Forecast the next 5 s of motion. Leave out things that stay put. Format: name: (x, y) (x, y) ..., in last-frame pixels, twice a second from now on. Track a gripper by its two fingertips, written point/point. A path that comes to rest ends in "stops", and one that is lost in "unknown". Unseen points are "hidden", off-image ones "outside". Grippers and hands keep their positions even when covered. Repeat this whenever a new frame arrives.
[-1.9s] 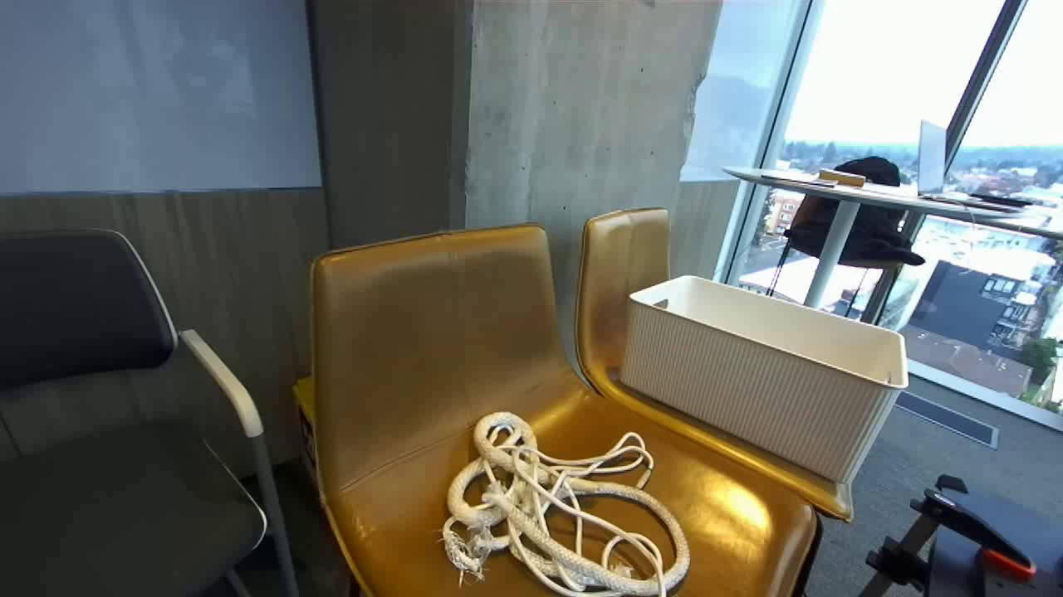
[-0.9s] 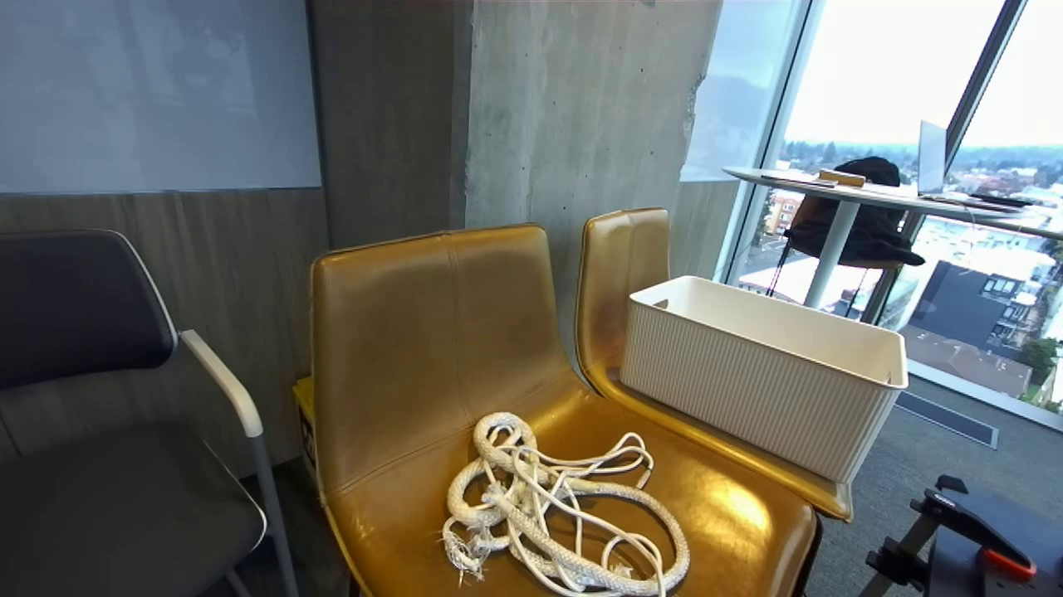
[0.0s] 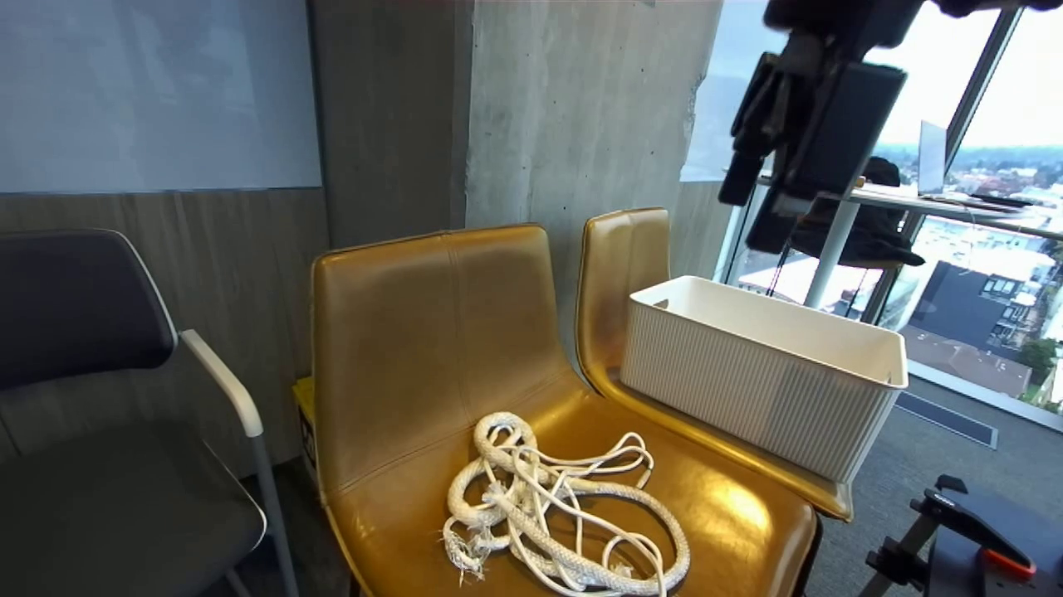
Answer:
thick white rope: (585, 531) (585, 531) (585, 531) (584, 530) (579, 528) (574, 521) (571, 503) (576, 441) (607, 327) (671, 233) (750, 198)
long thin white cord: (566, 522) (566, 522) (566, 522) (566, 521) (562, 517) (557, 507) (560, 494) (579, 427) (613, 319) (664, 248) (723, 242)
short thin white cord: (586, 466) (586, 466) (586, 466) (586, 466) (586, 466) (584, 462) (580, 459) (576, 452) (571, 442) (573, 439) (583, 444)
gripper: (730, 204)/(760, 247) (615, 326)/(637, 389) (604, 426)/(631, 495) (600, 505)/(626, 579) (591, 527)/(610, 589) (597, 535)/(603, 555) (599, 461)/(599, 461) (616, 284)/(616, 284) (685, 80)/(685, 80) outside outside

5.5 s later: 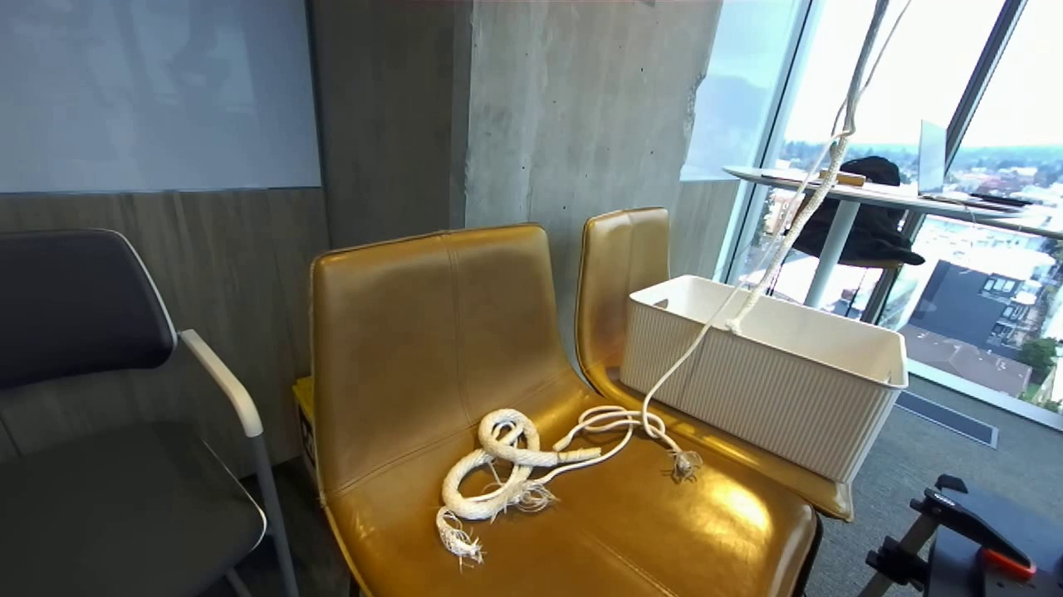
thick white rope: (824, 166) (840, 163) (797, 157) (782, 169) (787, 202) (784, 215) hidden hidden hidden hidden hidden
long thin white cord: (779, 237) (783, 233) (753, 248) (747, 257) (739, 274) (738, 288) (711, 320) (682, 353) (658, 381) stops
gripper: outside outside outside outside (822, 54)/(822, 54) (817, 72)/(817, 72) (800, 92)/(800, 92) (792, 108)/(808, 111) (724, 96)/(766, 97) (663, 130)/(714, 134) (610, 197)/(656, 207)

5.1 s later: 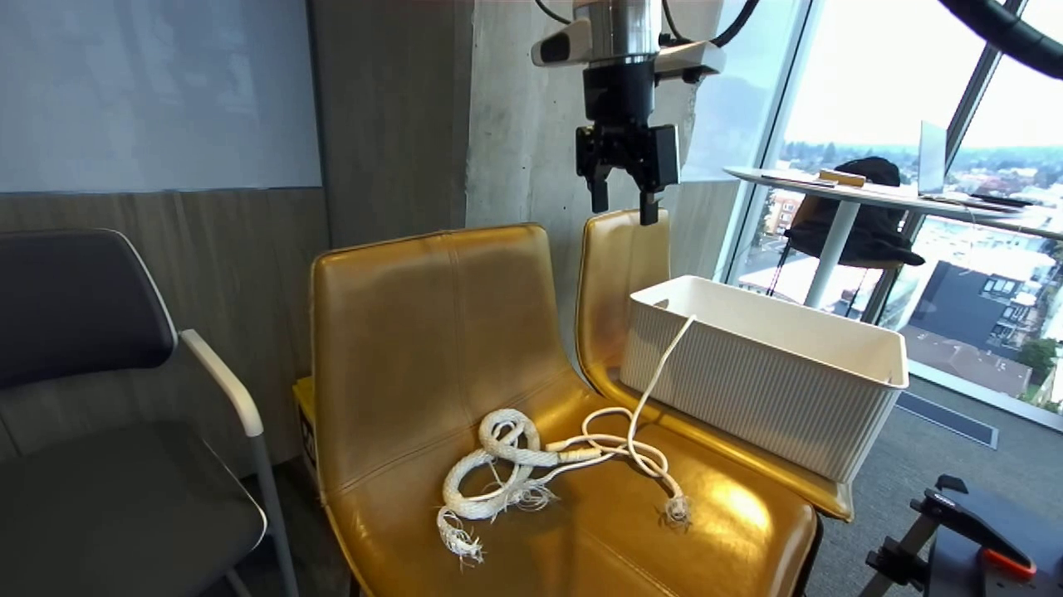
gripper: (604, 212)/(649, 224) (632, 243)/(674, 251) (730, 245)/(788, 235) (790, 256)/(854, 240) (823, 234)/(899, 218) (817, 191)/(891, 193) (848, 166)/(917, 201) (893, 187)/(967, 234) (821, 214)/(876, 267) (695, 276)/(723, 335) (642, 325)/(669, 377)

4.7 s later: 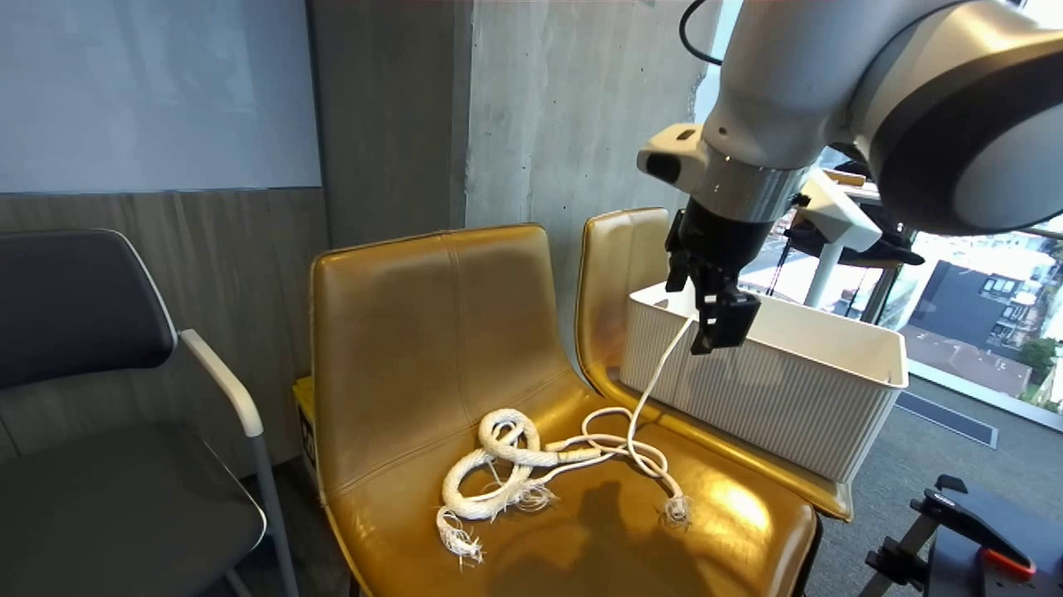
long thin white cord: (658, 381) (658, 381) (658, 384) (654, 395) (648, 409) stops
gripper: (674, 291)/(699, 347) (627, 342)/(655, 391) (606, 377)/(634, 423) (598, 402)/(626, 448) (600, 439)/(632, 488) (603, 443)/(624, 477) (613, 455)/(616, 460) (626, 380)/(626, 380) (630, 349)/(638, 362) (627, 438)/(659, 481) (620, 455)/(658, 505)

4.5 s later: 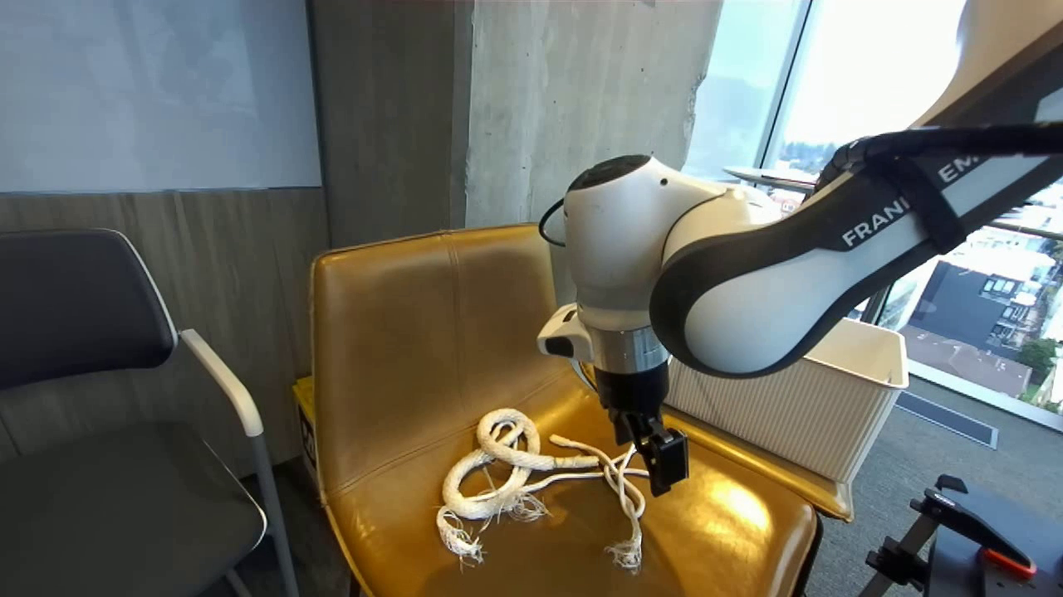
long thin white cord: (648, 413) (648, 413) (643, 418) (638, 423) (633, 428) (635, 400) (637, 372) (665, 311) (707, 284) (754, 308) hidden
short thin white cord: (586, 479) (586, 479) (582, 479) (578, 479) (573, 479) (589, 438) (606, 397) (652, 303) (703, 259) (757, 290) hidden
gripper: (626, 441)/(660, 486) (620, 456)/(658, 506) (593, 464)/(629, 516) (589, 469)/(622, 518) (598, 482)/(612, 503) (604, 486)/(609, 494) (633, 389)/(638, 395) (689, 259)/(693, 264) (727, 217)/(730, 222) (786, 263)/(789, 268) (792, 286)/(803, 301)

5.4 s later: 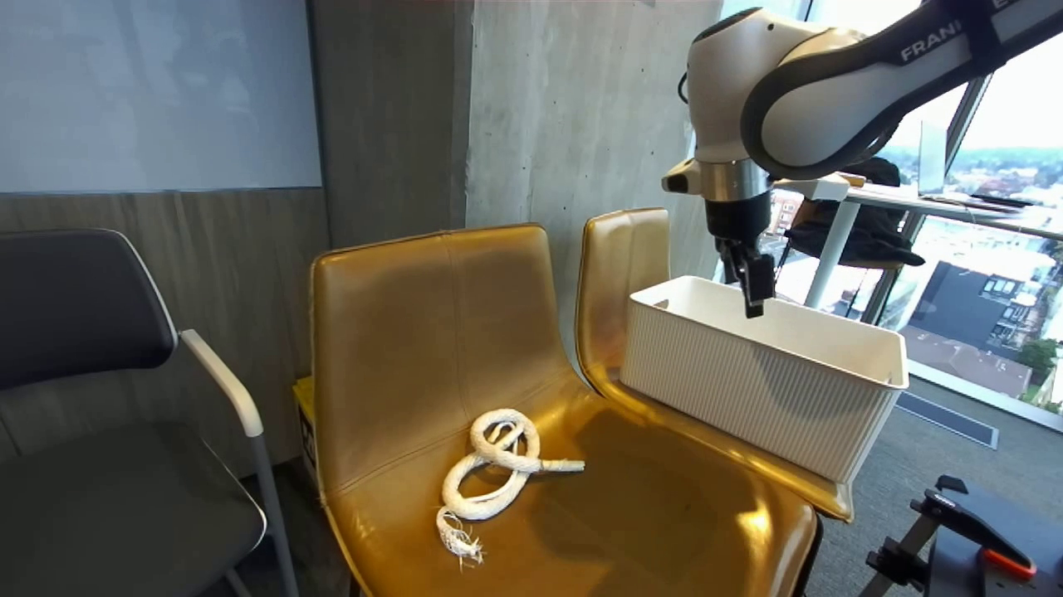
thick white rope with frayed end: (495, 474) (495, 474) (495, 474) (495, 474) (495, 474) (497, 471) (501, 466) (525, 454) (588, 399) (678, 306) (761, 260)
gripper: (735, 281)/(755, 312) (621, 274)/(639, 319) (546, 344)/(562, 398) (509, 407)/(521, 464) (505, 454)/(518, 511) (508, 466)/(519, 509) (515, 480)/(518, 490) (537, 480)/(537, 480) (592, 416)/(592, 416) (683, 305)/(683, 305) (797, 254)/(797, 254)

